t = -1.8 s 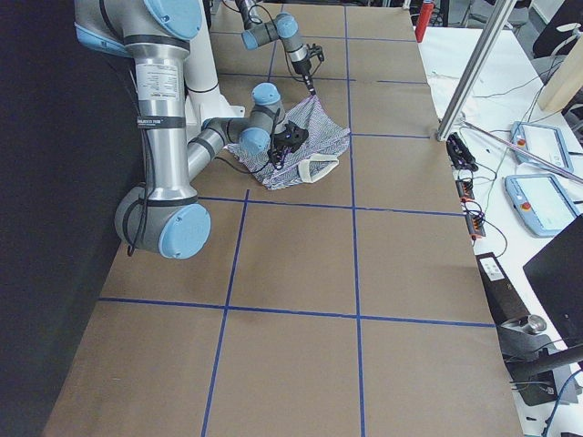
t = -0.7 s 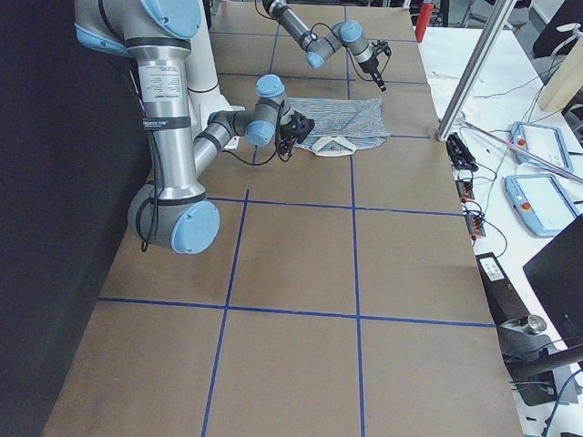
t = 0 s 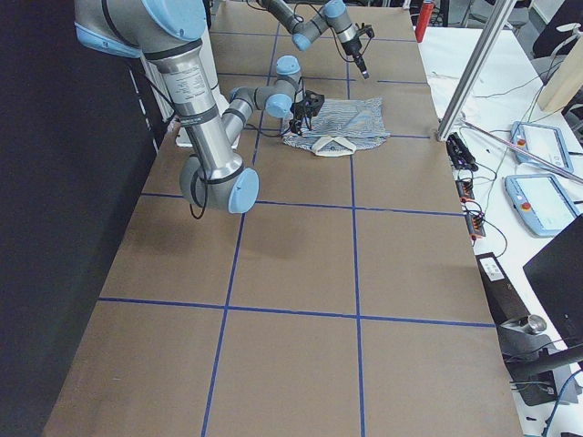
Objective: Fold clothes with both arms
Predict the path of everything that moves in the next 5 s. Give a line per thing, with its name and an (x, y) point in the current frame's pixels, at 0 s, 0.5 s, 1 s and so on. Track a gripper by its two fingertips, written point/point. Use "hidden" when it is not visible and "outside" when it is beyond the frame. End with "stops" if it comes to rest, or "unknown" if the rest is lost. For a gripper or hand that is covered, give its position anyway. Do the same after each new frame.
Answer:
robot's right gripper: (309, 119)/(300, 135) (297, 122)/(297, 137) (293, 127)/(295, 140) (292, 132)/(295, 145) (286, 146)/(291, 160) (293, 134)/(298, 147) (305, 125)/(309, 138) (312, 130)/(315, 142) (312, 133)/(316, 145) (312, 142)/(316, 154) (310, 146)/(315, 158)

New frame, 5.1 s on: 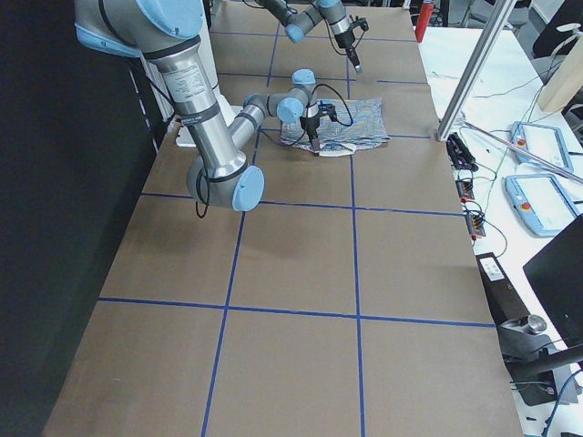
robot's left gripper: (359, 71)/(361, 74) (359, 71)/(361, 74) (359, 71)/(360, 74) (359, 71)/(361, 74) (359, 71)/(360, 74) (354, 71)/(356, 74) (350, 72)/(352, 74) (349, 71)/(352, 74) (347, 67)/(353, 71) stops
robot's right gripper: (312, 144)/(316, 156) (331, 133)/(334, 145) (352, 132)/(354, 144) (369, 143)/(372, 155) (364, 132)/(365, 145) (331, 128)/(325, 142) (303, 125)/(296, 134) (295, 127)/(286, 136) (293, 132)/(284, 140) (292, 136)/(284, 144) (291, 138)/(284, 144)

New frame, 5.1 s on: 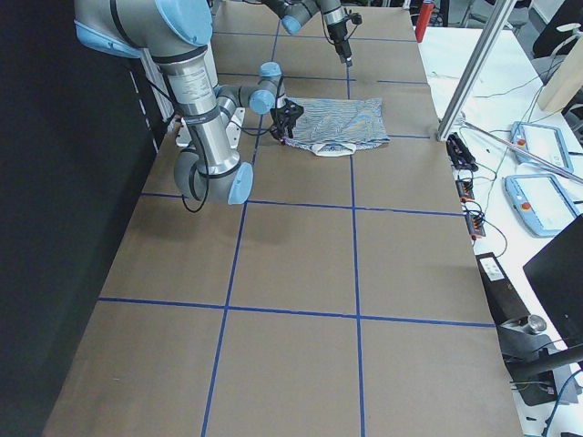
striped polo shirt: (334, 125) (334, 125) (334, 125) (334, 125) (333, 126) (332, 126) (332, 127) (332, 127) (328, 127) (325, 127) (322, 127)
robot's left gripper: (345, 64)/(351, 68) (344, 63)/(350, 67) (344, 63)/(349, 66) (331, 69)/(338, 71) (304, 83)/(310, 86) (287, 93)/(292, 99) (283, 97)/(287, 102) (280, 99)/(283, 104) (280, 100)/(283, 105) (281, 102)/(281, 102) (276, 84)/(276, 84)
robot's right gripper: (291, 138)/(284, 144) (290, 138)/(284, 144) (287, 140)/(287, 140) (286, 135)/(285, 136) (284, 135)/(283, 136) (284, 135)/(283, 136) (284, 135)/(283, 135) (284, 135)/(283, 135) (284, 134)/(283, 135) (284, 135)/(283, 135) (275, 125)/(275, 125)

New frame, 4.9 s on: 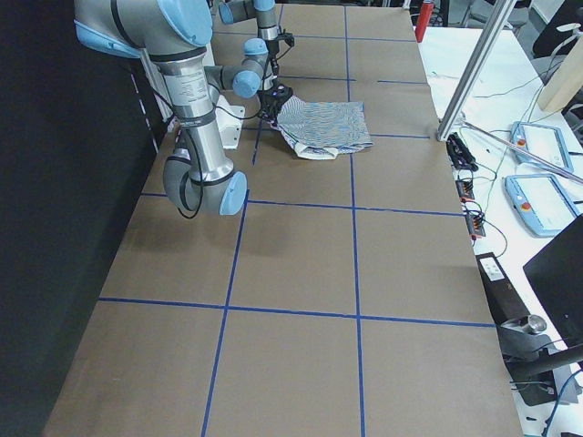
striped polo shirt: (322, 127) (327, 128) (332, 129) (334, 129) stops
robot's left gripper: (276, 86)/(277, 87) (294, 81)/(294, 81) (327, 78)/(327, 78) (343, 94)/(344, 94) (365, 92)/(367, 95) (358, 92)/(361, 95) (331, 111)/(331, 111) (335, 118)/(335, 118) (365, 113)/(365, 113) (377, 106)/(377, 106) (365, 90)/(365, 90)
robot's right gripper: (277, 127)/(276, 127) (297, 119)/(296, 119) (333, 120)/(332, 121) (355, 132)/(354, 133) (380, 130)/(371, 139) (380, 126)/(367, 140) (377, 128)/(365, 143) (377, 128)/(364, 143) (374, 130)/(362, 145) (370, 129)/(358, 145) (353, 122)/(344, 137)

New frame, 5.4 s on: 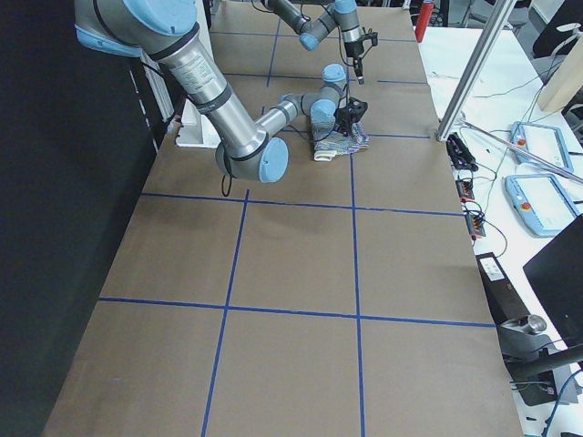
robot's left gripper: (363, 85)/(363, 85) (362, 85)/(362, 85) (362, 85)/(362, 85) (362, 85)/(362, 85) (362, 85)/(362, 85) (362, 84)/(362, 84) (362, 85)/(362, 85) (361, 89)/(361, 90) (364, 80)/(364, 81) (373, 47)/(372, 48) (369, 14)/(366, 18)
robot's right gripper: (349, 132)/(346, 136) (356, 135)/(355, 137) (359, 130)/(353, 139) (362, 133)/(356, 142) (361, 140)/(361, 140) (365, 141)/(365, 142) (370, 139)/(366, 146) (379, 129)/(369, 145) (377, 150)/(369, 168) (379, 197)/(379, 220) (362, 247)/(370, 274)

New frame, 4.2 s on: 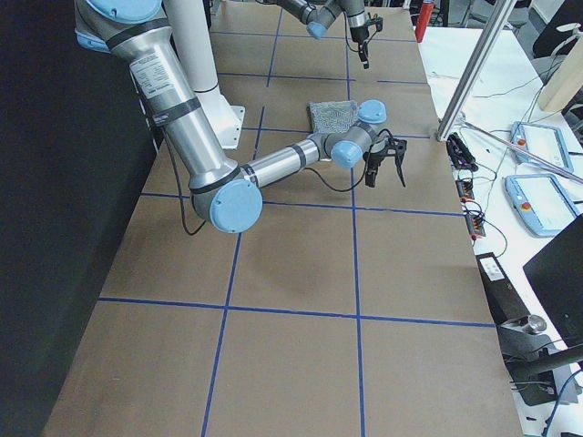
robot's left gripper: (367, 70)/(367, 71) (373, 34)/(372, 36) (364, 5)/(360, 10) outside/(339, 4) outside outside stops
robot's right gripper: (377, 165)/(372, 184) (377, 219)/(380, 243) (348, 255)/(356, 283) (328, 266)/(332, 295) (324, 273)/(327, 303) (324, 278)/(327, 308) (323, 281)/(326, 312) (322, 283)/(324, 313) (323, 281)/(325, 312) (324, 278)/(327, 309) (325, 276)/(328, 307)

